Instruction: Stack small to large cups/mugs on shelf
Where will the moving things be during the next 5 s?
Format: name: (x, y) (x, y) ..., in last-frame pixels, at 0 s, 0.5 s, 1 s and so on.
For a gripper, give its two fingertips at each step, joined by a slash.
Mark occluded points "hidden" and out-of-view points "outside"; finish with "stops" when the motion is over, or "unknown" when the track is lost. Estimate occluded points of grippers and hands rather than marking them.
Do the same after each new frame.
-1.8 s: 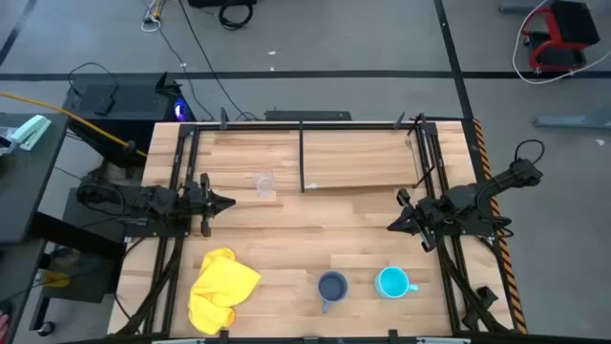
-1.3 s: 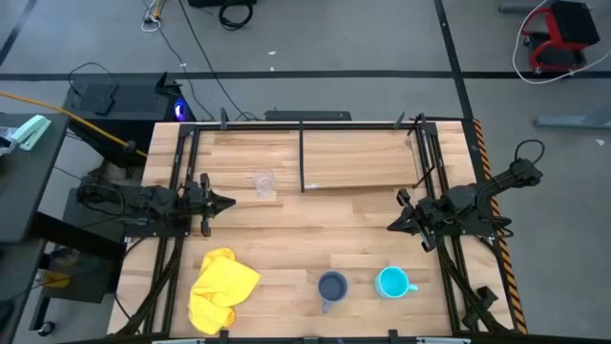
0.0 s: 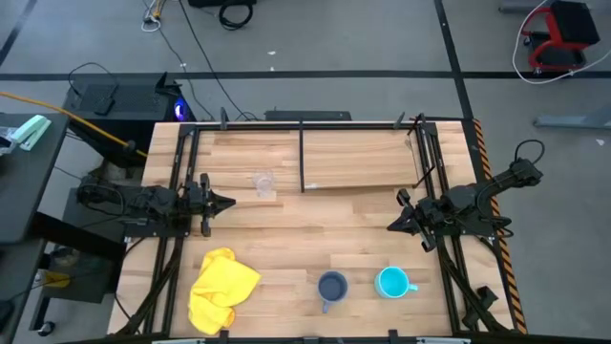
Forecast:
robot's right gripper: (387, 229)/(387, 228) (387, 229)/(387, 228) (387, 229)/(387, 228) (387, 229)/(387, 228) (387, 229)/(387, 228) (387, 229)/(387, 228) (387, 229)/(387, 228) (387, 229)/(387, 228) (395, 221)/(394, 220) (406, 212)/(405, 211) (414, 195)/(413, 194)

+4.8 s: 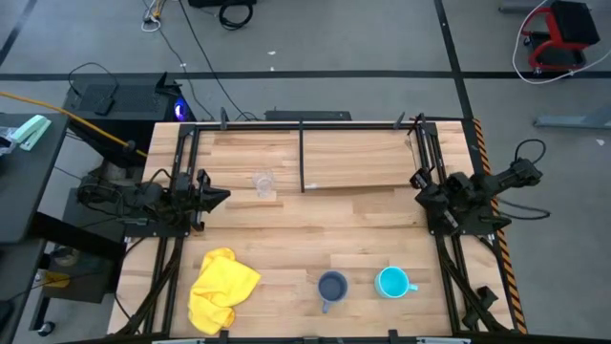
turquoise mug: (393, 283) (393, 283) (393, 283) (393, 283) (393, 283) (393, 283) (393, 283) (393, 283) (393, 283) (390, 282) (382, 273)
robot's right gripper: (415, 197)/(415, 196) (392, 203)/(390, 199) (377, 239)/(378, 237) (397, 269)/(399, 267) (402, 269)/(404, 267) (401, 269)/(403, 267) (400, 271)/(402, 269) (399, 273)/(401, 270) (399, 273)/(401, 270) (400, 272)/(401, 270) (393, 262)/(393, 262)

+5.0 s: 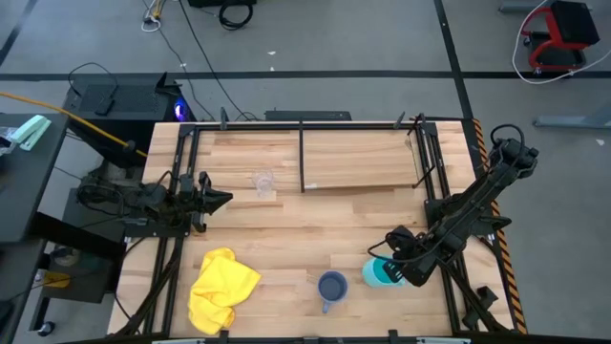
turquoise mug: (381, 272) (400, 247) (395, 235) (379, 230) (364, 226) stops
robot's left gripper: (233, 195)/(233, 196) (233, 195)/(233, 196) (233, 196)/(233, 196) (233, 196)/(233, 197) (233, 196)/(233, 197) (234, 197)/(234, 197) (234, 198)/(234, 198) (235, 198)/(235, 199) (234, 195)/(234, 197) (228, 162)/(229, 164) (240, 161)/(240, 162)
robot's right gripper: (393, 261)/(393, 261) (415, 236)/(415, 236) (410, 224)/(410, 224) (383, 212)/(384, 212) (374, 222)/(375, 222) (376, 222)/(377, 222) (373, 221)/(376, 220) (373, 223)/(378, 221) (376, 216)/(380, 213) (373, 205)/(376, 201) (373, 205)/(376, 201)

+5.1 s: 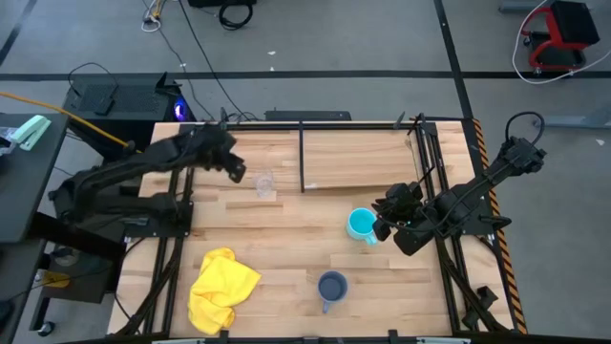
clear plastic cup: (264, 183) (264, 183) (264, 183) (264, 184) (267, 185) (273, 189) (289, 190) (322, 158) (330, 152) stops
robot's left gripper: (244, 161)/(245, 161) (251, 167)/(254, 169) (255, 167)/(259, 170) (261, 173)/(263, 175) (262, 173)/(263, 174) (265, 177)/(265, 177) (288, 180)/(288, 180) (314, 141)/(314, 141) (323, 134)/(323, 134) (325, 144)/(325, 144) (316, 145)/(316, 145)

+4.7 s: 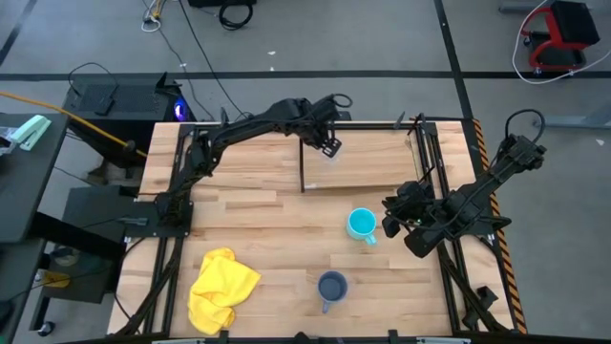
robot's left gripper: (321, 141)/(321, 141) (316, 147)/(316, 147) (316, 149)/(316, 149) (316, 153)/(316, 153) (317, 157)/(317, 157) (320, 160)/(320, 160) (326, 158)/(326, 158) (324, 152)/(324, 152) (319, 153)/(319, 153) stops

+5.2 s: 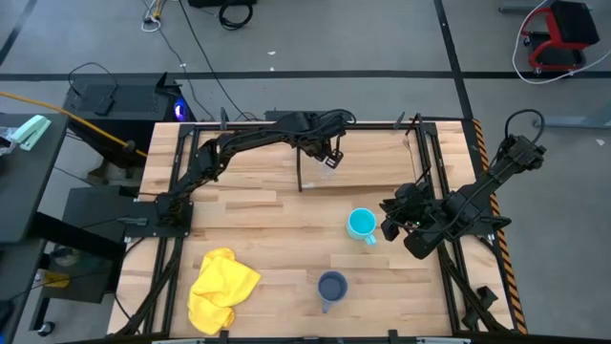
robot's left gripper: (318, 150)/(322, 153) (319, 143)/(324, 147) (285, 149)/(288, 154) (246, 169)/(249, 172) (247, 180)/(248, 181) (265, 185)/(265, 185) (270, 184)/(270, 184) stops
robot's right gripper: (381, 205)/(384, 202) (381, 205)/(384, 202) (382, 208)/(385, 205) (380, 200)/(384, 197) (360, 161)/(363, 159) (345, 143)/(349, 141) (337, 153)/(341, 149) (333, 156)/(337, 152) (331, 158)/(336, 154) (330, 153)/(332, 152) (328, 150)/(328, 150)

